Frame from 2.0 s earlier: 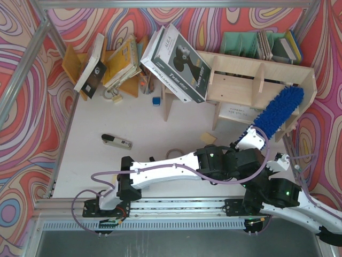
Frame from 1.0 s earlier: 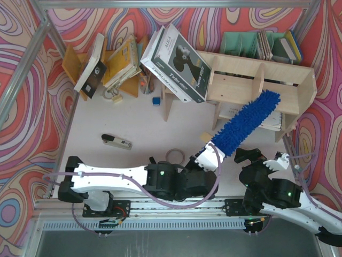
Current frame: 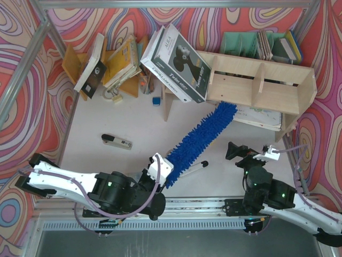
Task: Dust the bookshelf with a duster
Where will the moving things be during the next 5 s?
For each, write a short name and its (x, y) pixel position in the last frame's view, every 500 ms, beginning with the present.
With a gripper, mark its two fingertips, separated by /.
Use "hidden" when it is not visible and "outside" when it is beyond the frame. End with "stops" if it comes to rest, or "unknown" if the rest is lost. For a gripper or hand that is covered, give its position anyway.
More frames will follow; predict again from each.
blue microfiber duster: (188, 153) (192, 155) (205, 151) (205, 144) (205, 143) (208, 142) (221, 143) (216, 139) (235, 142) (228, 143) (214, 140)
robot's left gripper: (159, 182)/(163, 187) (163, 183)/(168, 187) (179, 178)/(183, 182) (182, 171)/(188, 174) (184, 170)/(189, 173) (187, 170)/(192, 173) (201, 171)/(206, 174) (194, 167)/(199, 170) (216, 172)/(221, 176) (204, 168)/(210, 171) (195, 161)/(201, 164)
robot's right gripper: (232, 143)/(249, 148) (234, 141)/(251, 147) (235, 141)/(252, 148) (238, 134)/(256, 142) (256, 135)/(273, 144) stops

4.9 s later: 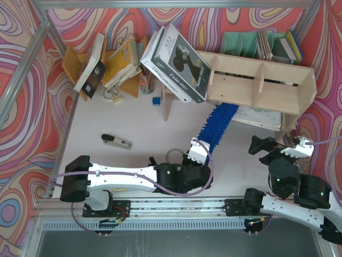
blue microfiber duster: (209, 140) (232, 141) (245, 145) (247, 148) (242, 145) (245, 146) (243, 143) (242, 136) (227, 133) (228, 136) (224, 136)
robot's left gripper: (195, 162)/(200, 164) (213, 160)/(218, 163) (227, 166)/(232, 170) (224, 172)/(229, 175) (222, 167)/(227, 170) (224, 170)/(228, 174) (224, 166)/(228, 170) (228, 158)/(233, 161) (210, 158)/(215, 160) (216, 160)/(222, 163) (203, 160)/(209, 162)

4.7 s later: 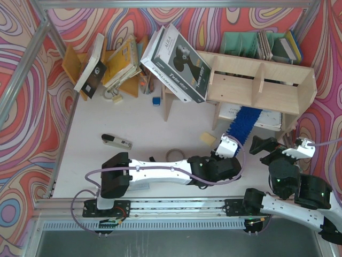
blue microfiber duster: (235, 138) (215, 135) (217, 136) (217, 139) (216, 148) (238, 151) (242, 156) (241, 160) (234, 168) (224, 168) (213, 154)
robot's left gripper: (218, 164)/(224, 167) (203, 158)/(209, 160) (202, 159)/(208, 161) (204, 163)/(210, 165) (199, 172)/(205, 174) (217, 176)/(222, 180) (219, 182)/(223, 186) (210, 186)/(214, 190) (203, 187)/(207, 192) (198, 186)/(201, 191) (194, 166)/(197, 171)

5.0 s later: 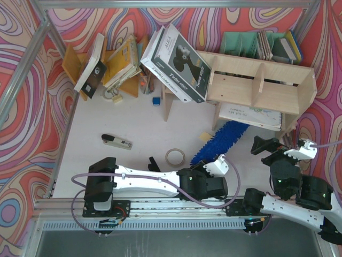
blue microfiber duster: (213, 153) (203, 154) (213, 156) (212, 156) (225, 158) (235, 159) (237, 155) (240, 160) (240, 161) (240, 158) (239, 161)
robot's left gripper: (194, 166)/(197, 170) (189, 170)/(193, 173) (198, 172)/(202, 176) (197, 171)/(202, 175) (193, 172)/(198, 175) (217, 175)/(221, 179) (219, 172)/(223, 176) (219, 175)/(223, 179) (220, 178)/(223, 182) (221, 174)/(224, 178) (219, 177)/(223, 182)

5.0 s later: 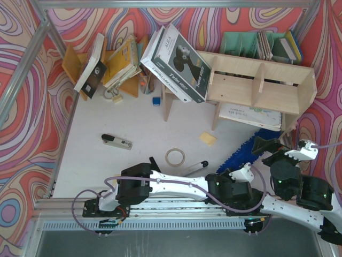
blue microfiber duster: (239, 161) (227, 156) (218, 153) (209, 150) (206, 149) (208, 148) (210, 150) (206, 160) (192, 168) (172, 161) (163, 146)
robot's left gripper: (219, 177)/(223, 182) (210, 171)/(214, 175) (193, 173)/(198, 176) (192, 175)/(197, 178) (191, 172)/(196, 175) (191, 177)/(196, 180) (194, 173)/(199, 176) (195, 181)/(199, 185) (175, 191)/(180, 195) (155, 186)/(160, 189) (155, 171)/(161, 173)

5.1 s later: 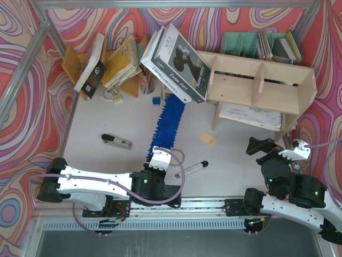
blue microfiber duster: (161, 143) (173, 142) (182, 141) (172, 142) (153, 139) (157, 140) (159, 142) (158, 141) (160, 142) (157, 139) (162, 145)
robot's left gripper: (153, 168)/(159, 169) (152, 159)/(158, 161) (180, 162)/(186, 165) (156, 162)/(162, 163) (145, 164)/(151, 165) (145, 170)/(150, 172) (148, 171)/(154, 173) (148, 162)/(154, 163) (152, 170)/(157, 171) (146, 158)/(152, 159) (153, 169)/(158, 170)
robot's right gripper: (253, 138)/(270, 147) (240, 141)/(258, 148) (238, 141)/(255, 148) stops

